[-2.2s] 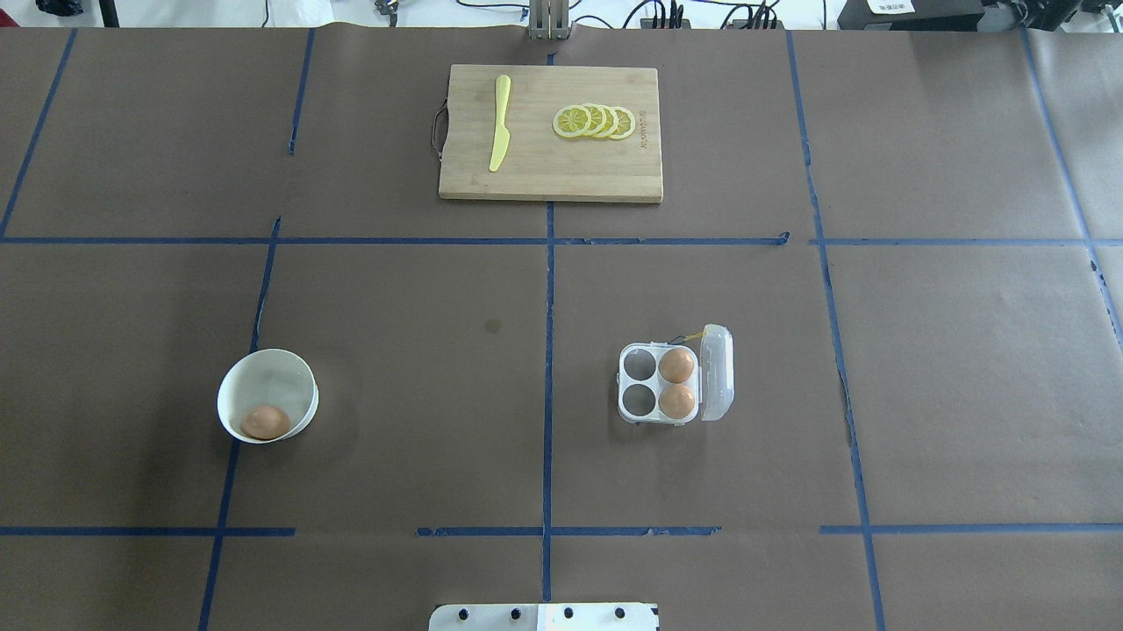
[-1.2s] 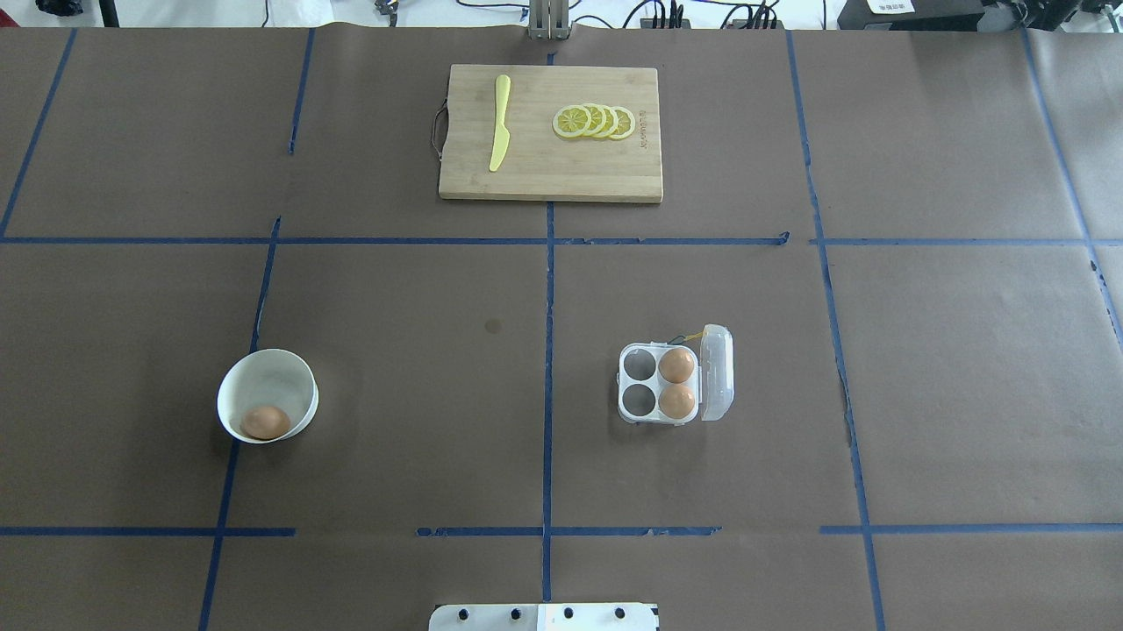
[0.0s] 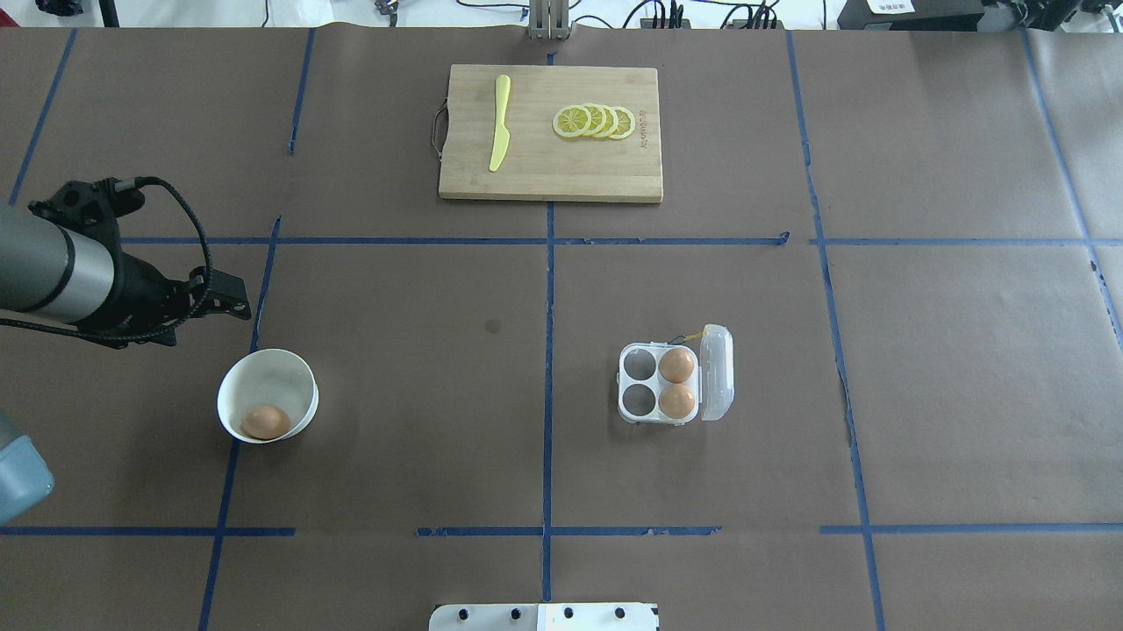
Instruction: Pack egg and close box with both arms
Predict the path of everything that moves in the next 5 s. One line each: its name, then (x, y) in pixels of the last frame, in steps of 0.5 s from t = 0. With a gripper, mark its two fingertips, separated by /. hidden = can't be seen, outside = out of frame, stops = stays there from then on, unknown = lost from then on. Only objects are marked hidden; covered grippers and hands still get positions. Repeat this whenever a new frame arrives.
brown egg: (265, 421) (265, 421) (265, 421) (265, 421) (265, 421) (271, 423) (277, 426) (279, 430) (278, 437) stops
white bowl: (267, 396) (267, 396) (267, 396) (267, 396) (267, 396) (269, 399) (271, 401) (272, 404) (271, 411) stops
robot's left gripper: (174, 335)/(244, 312) (216, 372)/(284, 351) (232, 396)/(300, 378) (238, 404)/(300, 389) (234, 419)/(298, 404) (237, 425)/(299, 412) (248, 427)/(305, 415) (250, 428)/(306, 417) (251, 435)/(308, 424) (250, 441)/(307, 430) (254, 441)/(303, 432)

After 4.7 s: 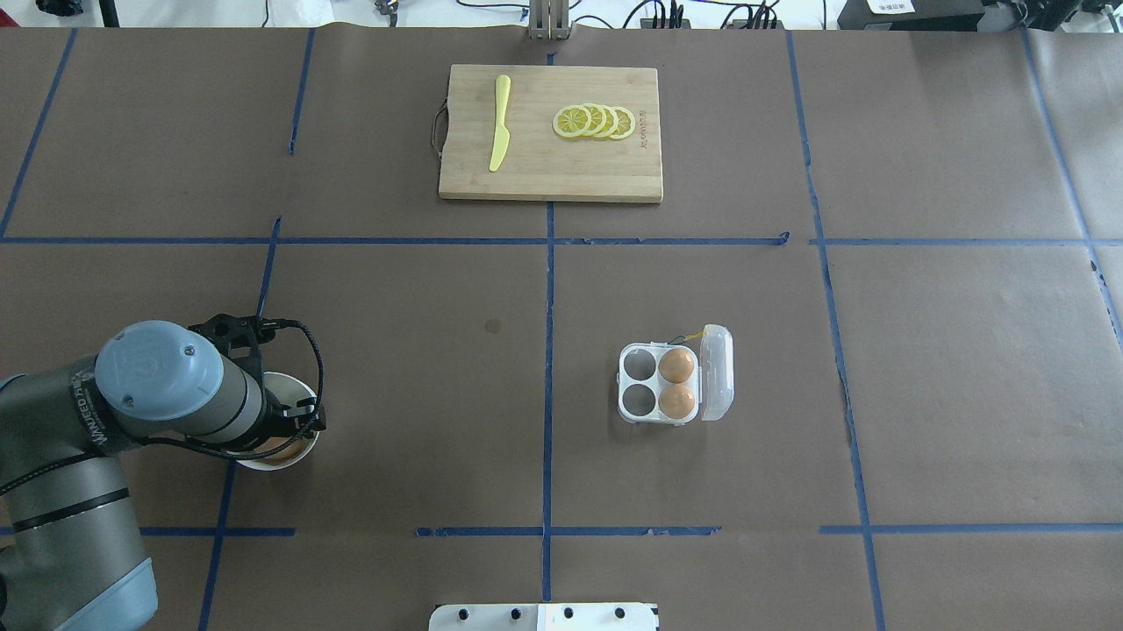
brown egg: (281, 445) (278, 442) (276, 439) (289, 422) (288, 399) (317, 378) (412, 372) (507, 366) (601, 367) (641, 382) (648, 390)
robot's left gripper: (250, 441)/(306, 431) (253, 442)/(302, 432) (249, 441)/(298, 431) (262, 429)/(312, 420) (257, 397)/(308, 387) (264, 367)/(315, 355) (333, 313)/(382, 296) (451, 324)/(493, 299) (579, 372)/(622, 349) (621, 385)/(663, 365) (626, 393)/(668, 374)

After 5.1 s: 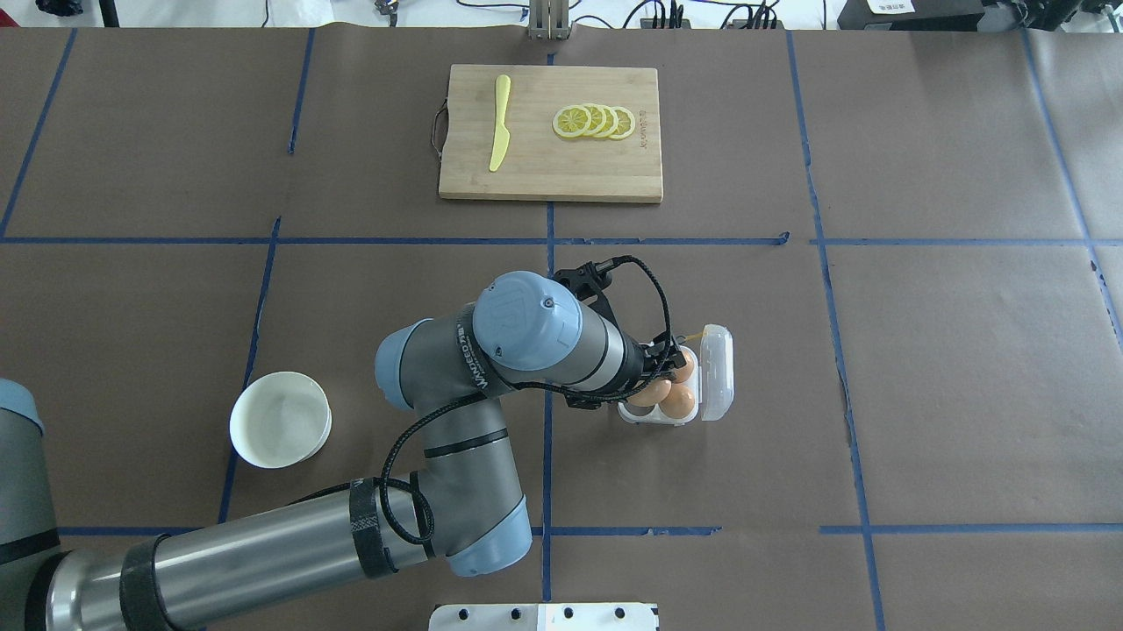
robot's left gripper: (624, 394)/(667, 374) (612, 395)/(675, 368) (597, 363)/(661, 333) (511, 310)/(580, 284) (383, 223)/(459, 201) (273, 195)/(352, 186) (124, 141)/(208, 156) (32, 95)/(118, 126) (22, 93)/(108, 125) stops
robot's right gripper: outside outside outside outside outside (1020, 280)/(1067, 287) (907, 337)/(907, 337) (831, 361)/(831, 361) (764, 376)/(764, 376) (712, 363)/(712, 363) (659, 349)/(659, 349)

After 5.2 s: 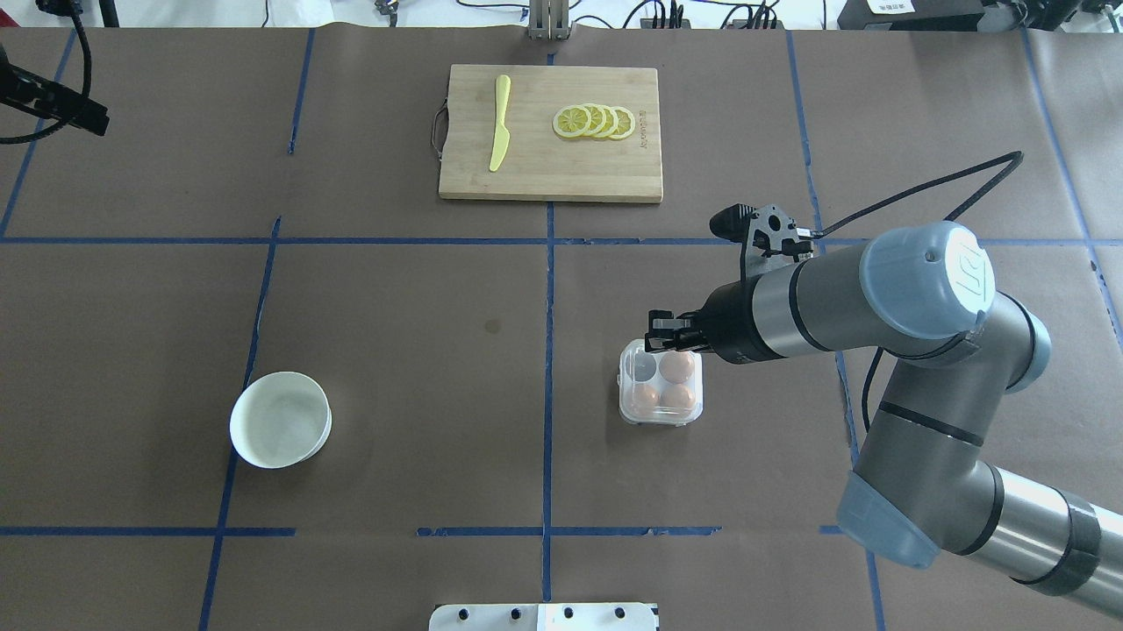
robot's left gripper: (8, 93)/(94, 124) outside/(8, 127) outside outside outside outside outside outside outside outside outside
robot's right gripper: (650, 343)/(650, 343) (676, 279)/(703, 285) (797, 206)/(869, 215) (1026, 225)/(1101, 212) outside outside outside outside outside outside outside

